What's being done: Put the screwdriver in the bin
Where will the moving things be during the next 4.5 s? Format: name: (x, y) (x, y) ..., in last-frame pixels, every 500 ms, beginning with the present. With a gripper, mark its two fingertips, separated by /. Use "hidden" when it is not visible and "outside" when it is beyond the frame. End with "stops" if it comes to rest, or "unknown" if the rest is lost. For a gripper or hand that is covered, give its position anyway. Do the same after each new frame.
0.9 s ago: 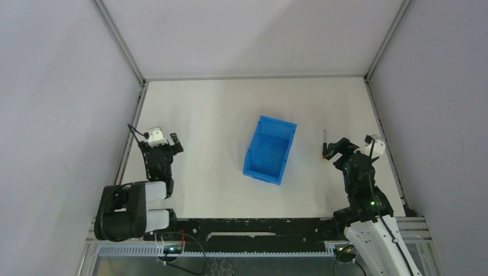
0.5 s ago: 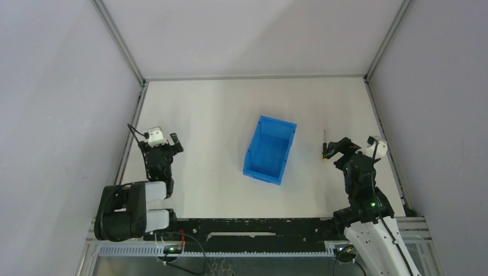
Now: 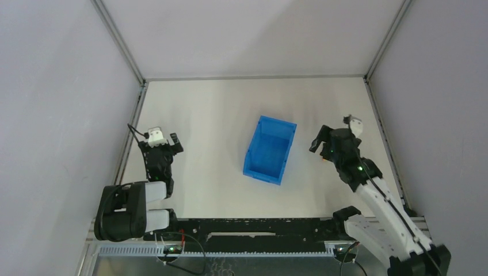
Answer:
black and yellow screwdriver: (325, 148) (325, 148) (322, 146) (333, 129) (290, 130) (273, 139) (269, 149) stops
right gripper: (312, 150)/(326, 157) (315, 145)/(332, 149) (319, 145)/(324, 146) (329, 131)/(335, 133) (287, 130)/(293, 132) (270, 138)/(276, 140) (266, 149)/(272, 150) (265, 143)/(281, 148) (282, 121)/(299, 127) (333, 124)/(345, 133)

